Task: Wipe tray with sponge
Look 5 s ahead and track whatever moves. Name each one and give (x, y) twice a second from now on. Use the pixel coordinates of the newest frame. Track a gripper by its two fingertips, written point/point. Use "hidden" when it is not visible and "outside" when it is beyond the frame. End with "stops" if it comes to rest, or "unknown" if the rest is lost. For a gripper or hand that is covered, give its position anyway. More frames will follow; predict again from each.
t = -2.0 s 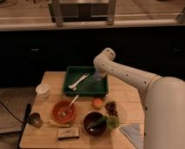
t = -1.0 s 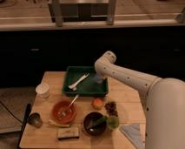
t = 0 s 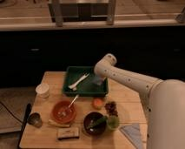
blue sponge: (98, 81) (98, 81) (98, 81) (98, 82) (97, 83) (95, 85) (96, 88) (96, 86) (90, 85) (92, 88) (95, 86)
robot's right gripper: (98, 77)/(97, 76) (98, 77)/(97, 76) (97, 78)/(96, 77) (97, 78)/(96, 77) (95, 79)/(94, 78) (93, 81)/(92, 81) (94, 85)/(93, 85) (94, 82)/(94, 82) (89, 82)/(88, 81) (90, 86)/(89, 86) (94, 83)/(93, 83)

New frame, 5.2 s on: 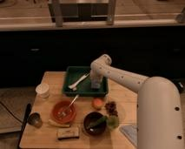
blue sponge: (96, 85) (91, 85) (93, 87) (94, 87) (92, 85) (91, 87) (95, 87) (97, 85) (95, 85) (93, 85) (92, 85)
robot's right gripper: (94, 82)/(93, 81) (88, 83)/(87, 82) (89, 87)/(88, 86) (96, 84)/(95, 84) (91, 81)/(90, 80) (88, 84)/(87, 84) (94, 86)/(93, 85) (94, 82)/(93, 82) (90, 81)/(89, 81) stops

